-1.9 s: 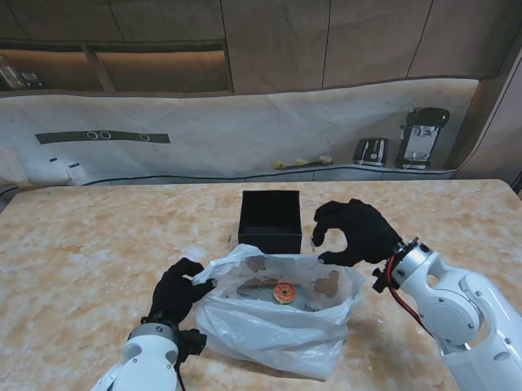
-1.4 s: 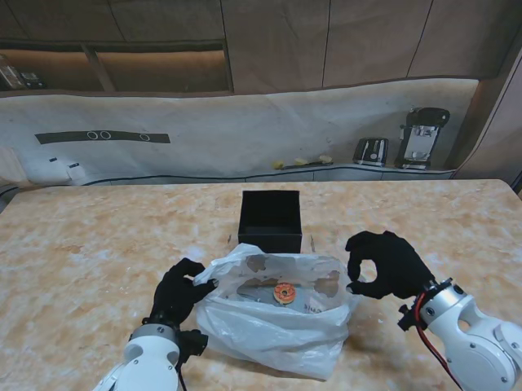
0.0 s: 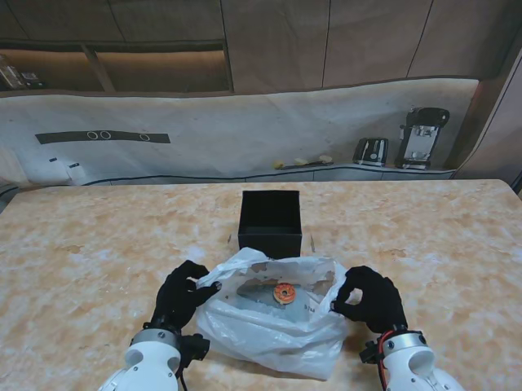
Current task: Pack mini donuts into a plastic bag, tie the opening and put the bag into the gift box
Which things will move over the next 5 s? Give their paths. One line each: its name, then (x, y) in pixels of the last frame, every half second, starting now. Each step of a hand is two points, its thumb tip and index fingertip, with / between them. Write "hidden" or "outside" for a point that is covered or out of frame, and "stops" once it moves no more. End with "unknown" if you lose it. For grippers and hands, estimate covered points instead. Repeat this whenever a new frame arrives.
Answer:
white plastic bag: (273, 314) (271, 314) (269, 315) (269, 314) (269, 315) (268, 316) (264, 312) stops
left hand: (219, 285)/(209, 273) (219, 286)/(209, 273) (219, 286)/(210, 273) (219, 286)/(210, 273) (219, 286)/(210, 273) (219, 286)/(210, 273) (219, 286)/(208, 271) (221, 283)/(211, 267) (227, 279)/(221, 263) (234, 276)/(234, 260) (246, 282)/(252, 260)
right hand: (332, 306)/(338, 300) (321, 316)/(326, 309) (310, 315)/(313, 305) (305, 310)/(310, 301) (310, 318)/(308, 307) (301, 323)/(308, 314) (295, 305)/(296, 295) (299, 307)/(300, 277) (300, 304)/(301, 263) (299, 301)/(301, 250) (293, 298)/(293, 245)

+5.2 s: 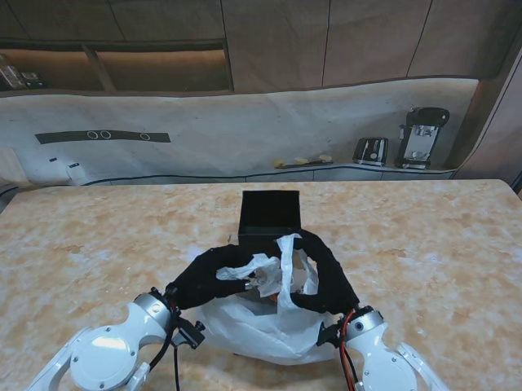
white plastic bag: (267, 310) (271, 311) (272, 313) (269, 314) (266, 314) (266, 314) (268, 317) (270, 321) (271, 327) (272, 331) (271, 331)
left hand: (251, 284)/(259, 260) (261, 288)/(270, 262) (268, 291)/(276, 265) (264, 289)/(270, 264) (253, 277)/(255, 255) (245, 266)/(243, 249) (257, 280)/(258, 267) (263, 292)/(266, 279) (265, 302)/(270, 287) (268, 311)/(272, 293) (272, 305)/(273, 291)
right hand: (291, 297)/(290, 244) (285, 293)/(281, 245) (282, 284)/(279, 247) (280, 276)/(283, 249) (279, 277)/(287, 250) (280, 279)/(290, 251) (285, 281)/(290, 252) (284, 280)/(289, 253) (281, 278)/(286, 254) (278, 277)/(285, 254) (277, 276)/(282, 254)

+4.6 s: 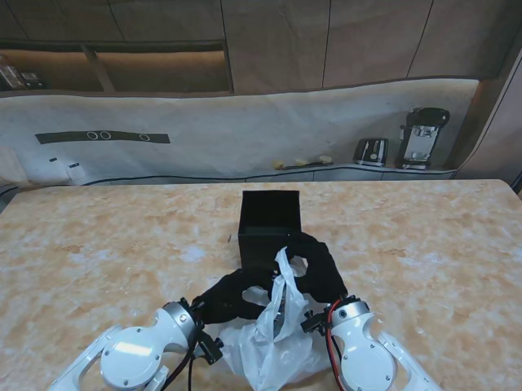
white plastic bag: (272, 332) (271, 331) (269, 330) (268, 328) (271, 328) (274, 328) (275, 327) (275, 324) (274, 320) (272, 317) (266, 312)
left hand: (268, 311)/(272, 293) (273, 303)/(273, 291) (275, 299)/(273, 288) (274, 298)/(272, 287) (277, 296)/(273, 286) (278, 294)/(273, 284) (273, 289)/(270, 279) (266, 284)/(267, 273) (259, 278)/(262, 266) (250, 268)/(249, 259) (236, 258)/(232, 251)
right hand: (278, 277)/(285, 254) (276, 275)/(280, 254) (274, 273)/(277, 254) (272, 271)/(272, 254) (270, 272)/(269, 255) (270, 272)/(266, 255) (273, 272)/(268, 254) (277, 272)/(275, 253) (279, 273)/(282, 253) (284, 274)/(291, 258) (292, 275)/(300, 260)

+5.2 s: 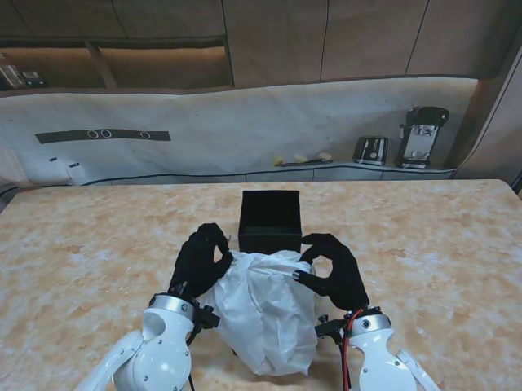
white plastic bag: (263, 310) (262, 303) (261, 302) (263, 305) (262, 309) (261, 314) (262, 326) (259, 334) (260, 336) (264, 337) (273, 323)
left hand: (230, 255)/(226, 248) (224, 253)/(220, 247) (224, 252)/(219, 247) (228, 256)/(224, 250) (235, 262)/(231, 256) (241, 268)/(237, 262) (248, 279)/(243, 275) (250, 292)/(245, 288) (249, 295)/(245, 290) (247, 293)/(244, 287) (238, 281)/(237, 273)
right hand: (294, 275)/(303, 260) (308, 265)/(315, 255) (311, 259)/(315, 246) (304, 264)/(303, 238) (289, 290)/(277, 249) (274, 316)/(251, 261) (273, 339)/(258, 278) (272, 353)/(259, 296) (272, 338)/(259, 296) (278, 322)/(265, 294) (290, 305)/(276, 280)

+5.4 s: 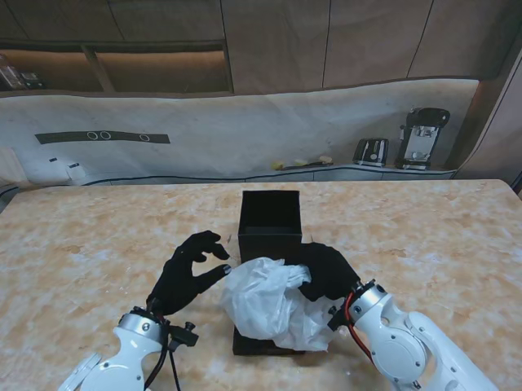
white plastic bag: (281, 304) (281, 252) (283, 207) (271, 201) (260, 194) (260, 198) (265, 205) (266, 211) (264, 216) stops
left hand: (228, 268)/(227, 257) (216, 270)/(212, 257) (213, 273)/(208, 260) (210, 271)/(205, 260) (207, 270)/(202, 259) (206, 270)/(201, 259) (203, 269)/(198, 260) (201, 269)/(196, 261) (200, 268)/(194, 261) stops
right hand: (299, 288)/(285, 263) (303, 239)/(291, 214) (303, 195)/(292, 170) (290, 190)/(279, 165) (276, 184)/(265, 159) (280, 195)/(266, 172) (288, 204)/(273, 190) (289, 214)/(272, 202) (286, 225)/(267, 211) (283, 233)/(263, 218) (281, 233)/(262, 218)

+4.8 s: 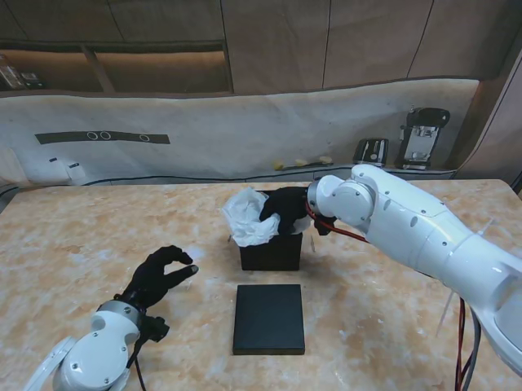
right hand: (281, 233)/(262, 218) (281, 234)/(261, 220) (279, 235)/(261, 220) (278, 235)/(262, 221) (276, 236)/(261, 221) (274, 236)/(260, 220) (271, 232)/(256, 211) (279, 220)/(272, 198) (289, 206)/(292, 184) (287, 200)/(296, 180) (274, 201)/(285, 187)

